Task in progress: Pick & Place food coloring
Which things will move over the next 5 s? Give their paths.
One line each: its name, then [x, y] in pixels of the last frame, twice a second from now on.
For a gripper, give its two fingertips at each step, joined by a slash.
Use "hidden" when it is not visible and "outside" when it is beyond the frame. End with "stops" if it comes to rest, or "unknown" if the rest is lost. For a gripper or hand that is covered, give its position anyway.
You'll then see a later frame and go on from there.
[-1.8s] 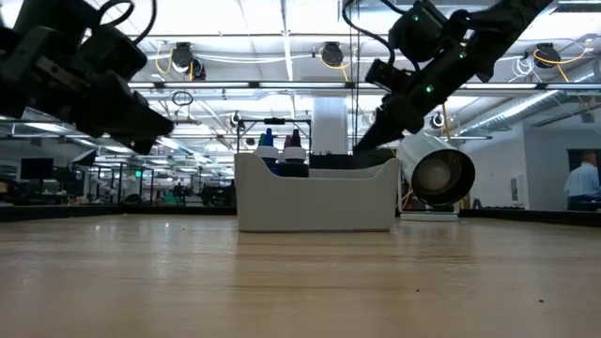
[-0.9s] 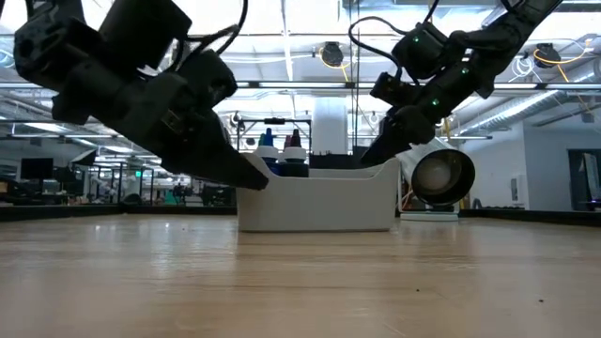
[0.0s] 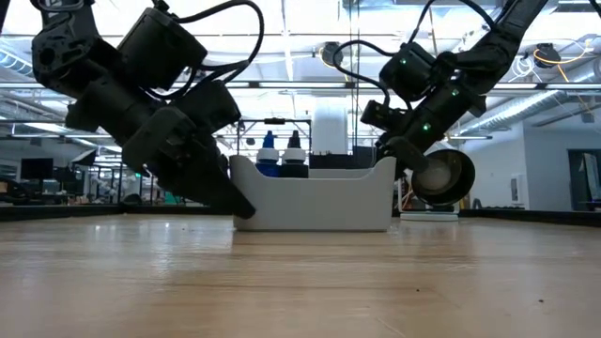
robot's left gripper: [259, 216]/[258, 215] [258, 173]/[255, 171] [195, 63]/[194, 63] [162, 64]/[162, 64] [148, 74]/[148, 74] [143, 85]/[143, 85] [145, 87]/[145, 87] [143, 69]/[143, 69] [144, 82]/[144, 82] [144, 84]/[143, 84] [145, 79]/[145, 79]
robot's right gripper: [357, 192]/[357, 192] [353, 182]/[353, 182] [378, 119]/[378, 119] [433, 90]/[433, 90] [443, 90]/[443, 90] [449, 108]/[449, 108] [462, 90]/[462, 90] [488, 61]/[488, 61] [482, 81]/[482, 81] [479, 101]/[479, 101] [479, 101]/[479, 101]

